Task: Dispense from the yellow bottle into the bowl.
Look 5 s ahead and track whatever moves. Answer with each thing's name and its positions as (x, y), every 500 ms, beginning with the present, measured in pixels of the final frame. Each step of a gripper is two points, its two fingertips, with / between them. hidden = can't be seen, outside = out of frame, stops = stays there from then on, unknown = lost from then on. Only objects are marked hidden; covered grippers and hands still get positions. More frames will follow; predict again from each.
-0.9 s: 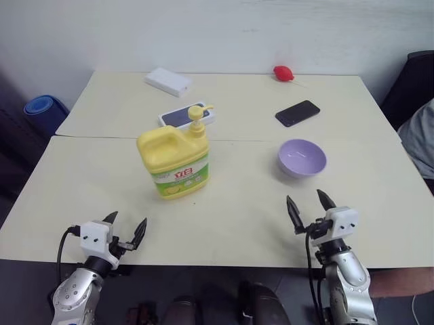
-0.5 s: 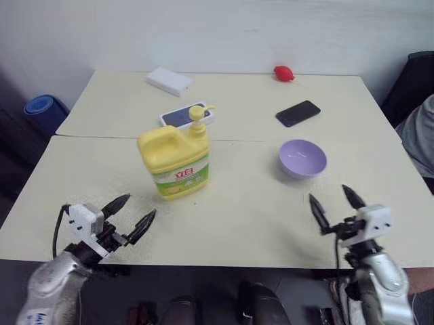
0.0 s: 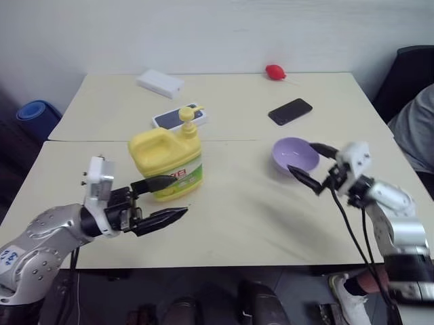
purple bowl: (296, 156) (299, 156) (297, 155) (287, 140) (240, 123) (221, 118) (219, 114) (218, 110) (219, 109) (221, 115) (225, 120)
left gripper: (178, 178)/(188, 209) (186, 173)/(199, 202) (185, 173)/(199, 201) (178, 156)/(189, 177) (191, 93)/(195, 100) (201, 92)/(203, 95) (200, 98)/(203, 101) (198, 101)/(200, 104) (197, 105)/(199, 108) (198, 110)/(200, 113) (201, 126)/(203, 128)
right gripper: (287, 165)/(309, 144) (268, 168)/(285, 152) (273, 167)/(281, 159) (269, 155)/(275, 149) (229, 145)/(234, 137) (213, 141)/(218, 133) (211, 138)/(215, 130) (209, 135)/(214, 127) (210, 133)/(215, 124) (213, 138)/(218, 129) (216, 142)/(221, 134)

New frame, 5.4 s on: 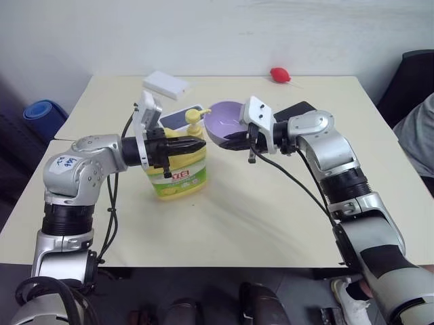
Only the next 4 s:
purple bowl: (228, 123) (226, 122) (224, 120) (224, 118) (224, 116) (224, 115) (246, 128) (284, 153) (315, 173)
left gripper: (204, 140)/(206, 143) (202, 108)/(204, 111) (200, 88)/(202, 90) (202, 92)/(204, 95) (203, 97)/(205, 100) (204, 101)/(206, 104) (186, 125)/(189, 128) (157, 161)/(159, 165) (134, 193)/(140, 204)
right gripper: (218, 146)/(224, 137) (217, 144)/(222, 136) (216, 141)/(221, 133) (215, 141)/(220, 133) (214, 140)/(219, 131) (214, 139)/(219, 130) (234, 151)/(239, 143) (268, 172)/(273, 164) (296, 190)/(304, 177)

